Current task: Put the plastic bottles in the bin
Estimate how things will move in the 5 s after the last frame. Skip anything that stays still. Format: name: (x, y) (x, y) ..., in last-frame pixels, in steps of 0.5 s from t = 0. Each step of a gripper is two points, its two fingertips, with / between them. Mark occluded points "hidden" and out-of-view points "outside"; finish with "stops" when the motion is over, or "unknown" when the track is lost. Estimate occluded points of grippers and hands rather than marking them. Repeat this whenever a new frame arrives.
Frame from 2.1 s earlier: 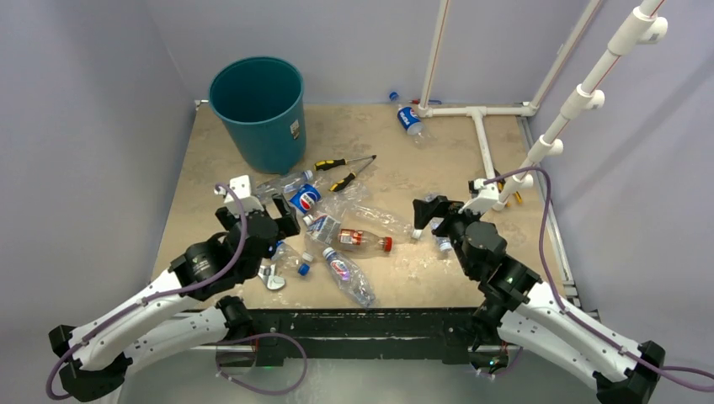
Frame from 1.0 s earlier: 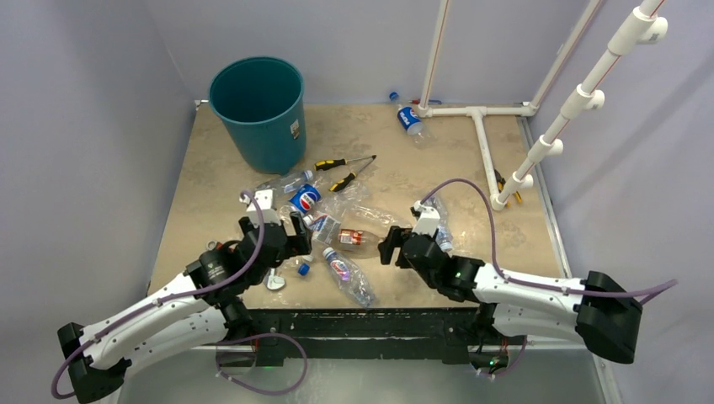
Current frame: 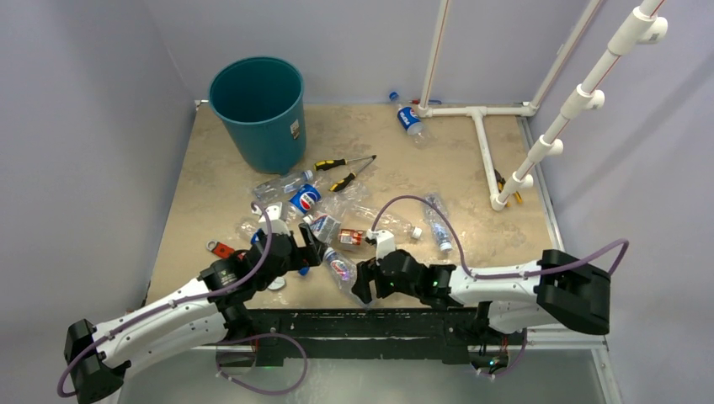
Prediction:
clear bottle with purple label: (349, 277) (353, 262) (356, 247) (359, 231) (358, 230) (357, 231) (356, 234) (357, 233) (360, 229) (358, 224) (332, 178)
robot's left gripper: (297, 247)/(325, 244) (296, 248)/(323, 245) (295, 226)/(323, 223) (311, 193)/(333, 203) (339, 185)/(356, 206) (345, 185)/(354, 208) (364, 195)/(369, 212) (363, 196)/(369, 213) (356, 198)/(359, 206) (358, 195)/(362, 206) (321, 144)/(332, 150)
robot's right gripper: (353, 288)/(373, 276) (355, 290)/(365, 284) (361, 276)/(362, 275) (367, 250)/(368, 249) (364, 246)/(365, 245) (358, 250)/(359, 248) (359, 248)/(360, 247) (358, 250)/(359, 248) (363, 245)/(364, 244) (363, 245)/(364, 243) (363, 254)/(379, 224)

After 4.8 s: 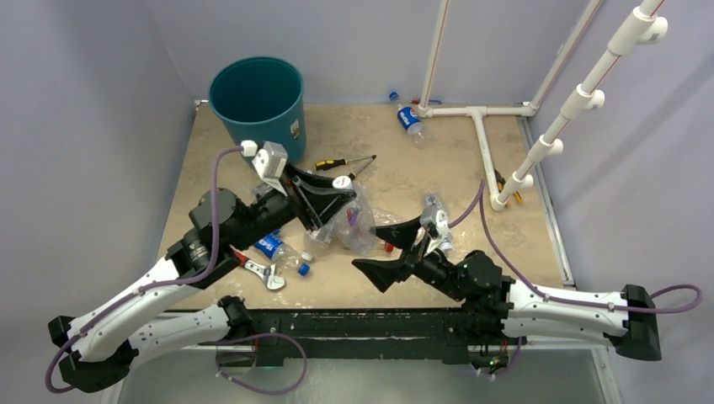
clear bottle with purple label: (353, 218) (318, 151) hidden hidden hidden hidden hidden hidden hidden hidden hidden
clear bottle with red and blue label and white cap: (438, 223) (438, 223) (438, 223) (438, 223) (438, 223) (438, 223) (438, 223) (438, 223) (438, 223) (435, 220) (423, 196)
robot's left gripper: (346, 181)/(354, 190) (284, 91)/(301, 93) (230, 41)/(244, 38) (237, 65)/(249, 62) (220, 70)/(257, 55) (299, 153)/(331, 149) (294, 212)/(322, 210) stops
robot's right gripper: (354, 259)/(369, 228) (376, 250)/(393, 222) (372, 257)/(392, 232) (371, 260)/(393, 238) (372, 253)/(395, 234) (372, 234)/(402, 227) (413, 215)/(440, 222) (436, 212)/(461, 225) (428, 217)/(453, 228) (422, 225)/(440, 231) (420, 207)/(435, 209)

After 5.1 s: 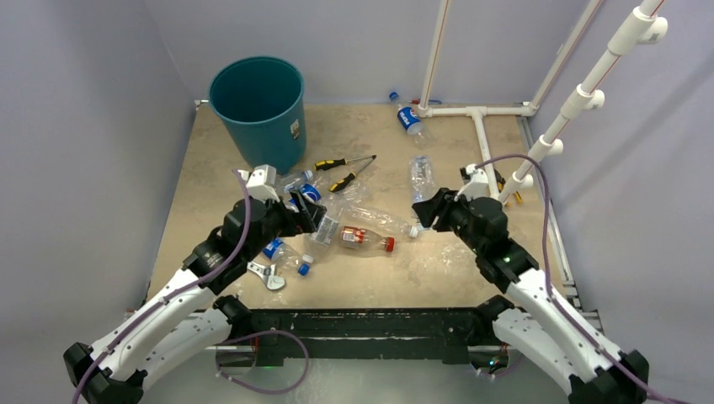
clear bottle with red and blue label and white cap: (422, 192) (396, 200) (384, 208) (371, 215) (371, 201) (368, 193) (344, 168) (313, 160) (320, 175) (334, 184) (343, 188)
robot's left gripper: (296, 210)/(324, 208) (338, 177)/(356, 190) (368, 180)/(378, 191) (371, 182)/(377, 190) (365, 185)/(370, 192) (368, 186)/(370, 188) (336, 155)/(341, 163) (317, 172)/(320, 180) (327, 192)/(327, 197) (350, 206)/(348, 210) (353, 209)/(351, 213)
robot's right gripper: (414, 204)/(429, 204) (397, 224)/(404, 210) (391, 228)/(397, 214) (375, 232)/(382, 218) (379, 225)/(388, 211) (376, 229)/(391, 206) (387, 224)/(398, 202) (381, 182)/(388, 178) (352, 155)/(353, 153) (332, 161)/(342, 156) (337, 180)/(343, 175)

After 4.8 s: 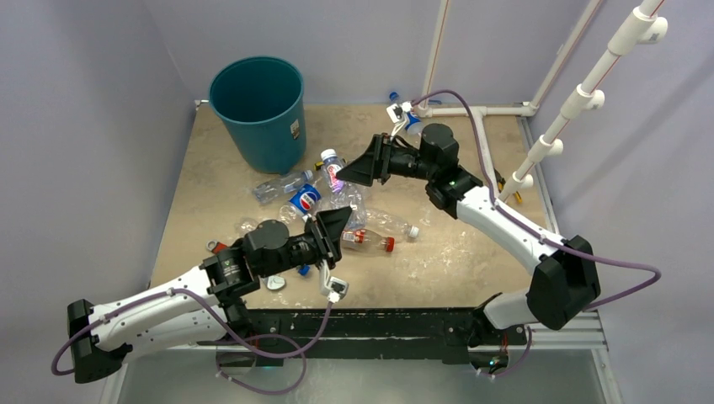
clear bottle with red and blue label and white cap: (343, 189) (344, 186) (377, 170) (416, 186) (403, 201) (385, 212) (373, 219) (370, 220) (355, 199) (338, 175) (294, 116)
robot's left gripper: (352, 210)/(349, 214) (354, 208)/(352, 211) (351, 186)/(352, 209) (339, 168)/(365, 203) (351, 163)/(378, 181) (358, 168)/(379, 184) (369, 170)/(382, 181) (364, 179)/(380, 188) (370, 183)/(378, 187) (342, 153)/(352, 158) (267, 44)/(284, 44)
robot's right gripper: (337, 174)/(345, 170) (337, 187)/(340, 183) (365, 171)/(369, 162) (414, 181)/(425, 167) (396, 200)/(406, 187) (371, 216)/(381, 203) (361, 222)/(371, 209) (360, 222)/(370, 209) (359, 221)/(371, 208) (361, 231)/(381, 202) (374, 240)/(393, 219)

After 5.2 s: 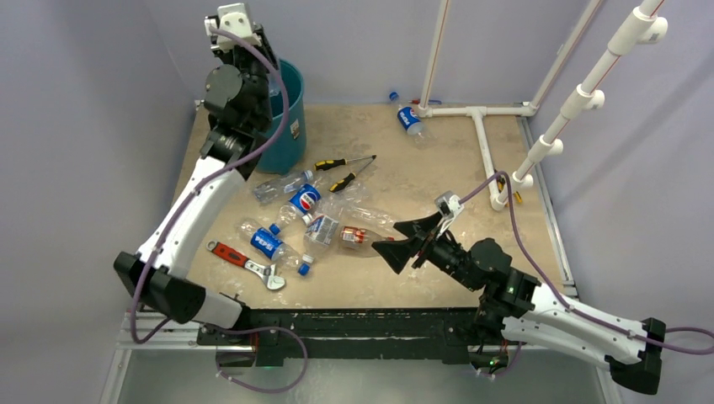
clear bottle with red and blue label and white cap: (269, 84) (260, 74) hidden hidden hidden (268, 123) stops
robot's left gripper: (240, 26)/(255, 24) (231, 36)/(244, 32) (243, 69)/(268, 61) (215, 63)/(252, 46) (288, 146)/(322, 143) (280, 193)/(313, 186) (301, 212)/(329, 212) (300, 220)/(325, 216) (296, 220)/(320, 214) stops
robot's right gripper: (373, 242)/(393, 224) (380, 247)/(400, 230) (383, 246)/(405, 231) (390, 236)/(414, 225) (382, 230)/(411, 226) (390, 221)/(417, 224) (392, 223)/(418, 231) (406, 225)/(418, 246) (409, 214)/(418, 236) (399, 210)/(412, 228) (406, 203)/(420, 223)

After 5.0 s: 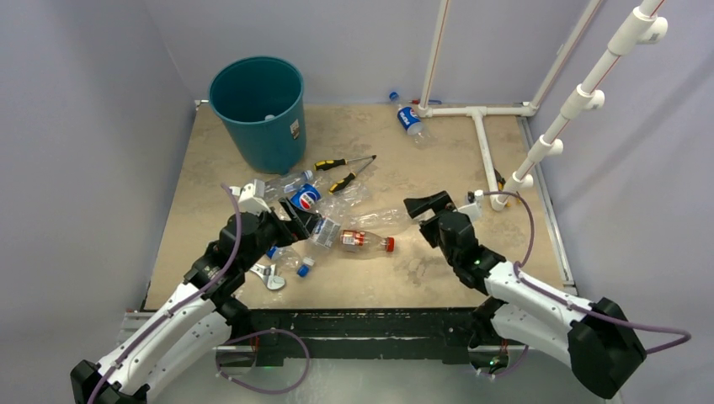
large clear unlabelled bottle: (380, 219) (378, 219) (374, 218) (396, 185) (379, 222) (372, 221) (369, 217) (369, 212) (380, 198) (382, 207) (383, 216)
robot's left gripper: (295, 221)/(319, 215) (295, 222)/(319, 215) (295, 221)/(319, 215) (290, 202)/(316, 198) (342, 190)/(353, 213) (359, 218)/(357, 246) (374, 240)/(375, 248) (376, 232)/(377, 238) (370, 217)/(377, 240) (345, 154)/(363, 190) (386, 165)/(400, 189)
robot's right gripper: (406, 200)/(421, 220) (395, 208)/(406, 232) (386, 202)/(396, 217) (399, 177)/(412, 179) (383, 223)/(388, 204) (378, 222)/(380, 202) (375, 220)/(377, 199) (375, 225)/(377, 199) (374, 211)/(376, 199) (378, 224)/(384, 210) (376, 228)/(383, 214)

